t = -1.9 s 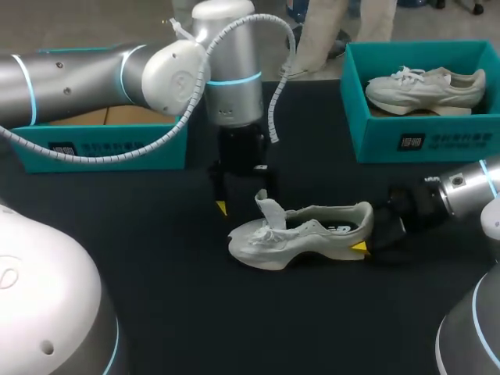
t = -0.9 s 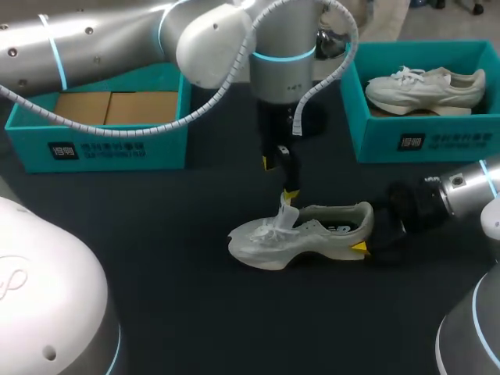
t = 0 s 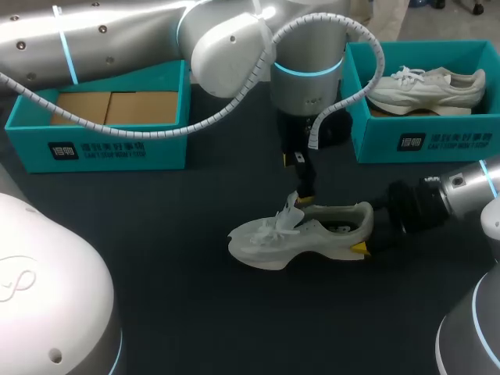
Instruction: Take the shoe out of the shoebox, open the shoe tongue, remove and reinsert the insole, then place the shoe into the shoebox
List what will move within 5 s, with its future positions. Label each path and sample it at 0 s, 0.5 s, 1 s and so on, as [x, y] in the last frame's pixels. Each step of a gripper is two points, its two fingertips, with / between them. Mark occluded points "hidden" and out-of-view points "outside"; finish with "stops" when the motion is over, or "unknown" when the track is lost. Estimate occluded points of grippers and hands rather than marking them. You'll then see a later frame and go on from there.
robot's left gripper: [291, 167]/[302, 199] [319, 186]/[321, 200] [324, 195]/[324, 195] [324, 195]/[324, 195] [329, 202]/[329, 203] [340, 215]/[341, 215] [335, 227]/[335, 227] [330, 237]/[329, 242] [327, 237]/[325, 248] [325, 240]/[325, 242] [324, 236]/[324, 237]

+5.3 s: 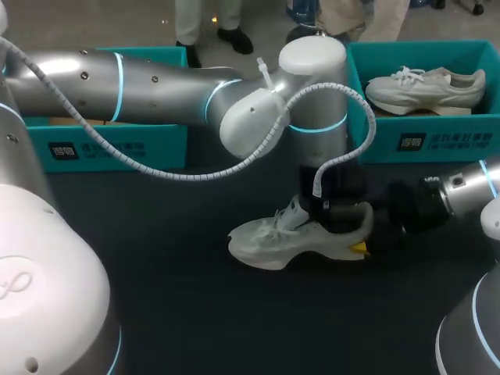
blue and black insole: [303, 232] [305, 227] [308, 223] [318, 220] [321, 221] [323, 221] [323, 220] [327, 218] [335, 208] [348, 193] [353, 186]
robot's left gripper: [323, 231]/[323, 233] [321, 223]/[321, 224] [324, 215]/[324, 216] [337, 212]/[337, 213] [338, 209]/[336, 219] [334, 215]/[333, 228] [337, 218]/[337, 227] [341, 218]/[341, 219] [346, 202]/[346, 203] [360, 178]/[359, 179] [363, 169]/[363, 170]

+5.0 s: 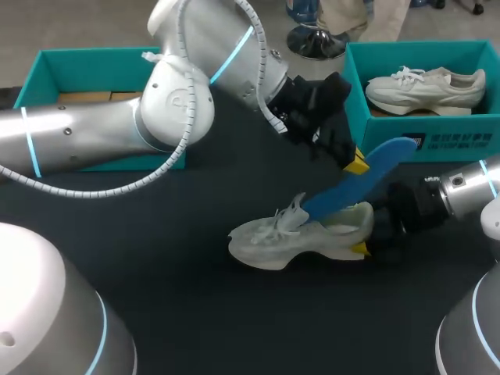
blue and black insole: [353, 186] [353, 186] [362, 175] [368, 158] [359, 149] [341, 146] [329, 143] [318, 141] stops
robot's left gripper: [363, 169]/[363, 170] [363, 169]/[363, 170] [372, 156]/[372, 157] [368, 137]/[368, 138] [358, 122]/[358, 123] [332, 116]/[331, 116] [312, 111]/[312, 111] [302, 109]/[301, 109] stops

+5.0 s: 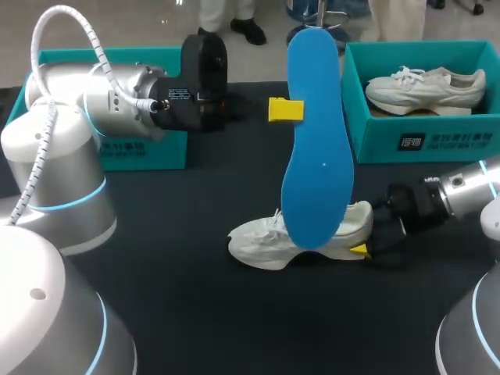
robot's right gripper: [351, 250]/[346, 220] [352, 252]/[347, 220] [364, 248]/[360, 215] [370, 237]/[371, 204] [370, 230]/[371, 195] [372, 226]/[371, 190] [372, 221]/[370, 185] stops

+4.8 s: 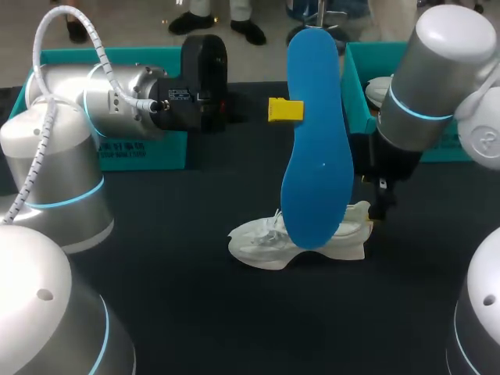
white sneaker: [301, 236] [301, 236] [301, 236] [301, 236] [301, 236] [301, 236] [297, 233] [292, 230] [287, 227] [285, 212] [290, 204]
robot's right gripper: [370, 219]/[367, 184] [370, 219]/[367, 184] [367, 214]/[364, 179] [338, 209]/[335, 175] [326, 221]/[321, 189] [320, 228]/[315, 200] [319, 222]/[318, 216] [317, 222]/[317, 221] [311, 217]/[312, 216] [303, 209]/[304, 208] [306, 207]/[307, 206]

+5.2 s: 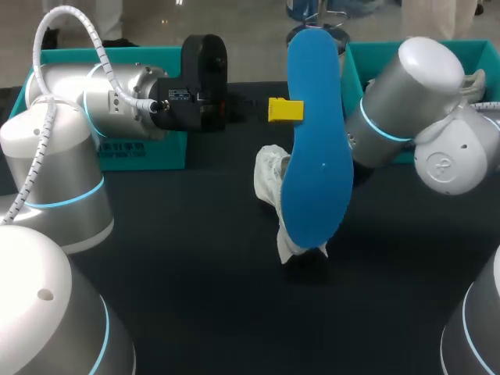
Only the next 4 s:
robot's right gripper: [310, 209]/[311, 208] [311, 213]/[313, 213] [311, 219]/[312, 219] [299, 218]/[315, 219] [301, 205]/[333, 209] [306, 205]/[337, 209] [316, 176]/[337, 192] [344, 159]/[358, 184] [349, 143]/[358, 171]

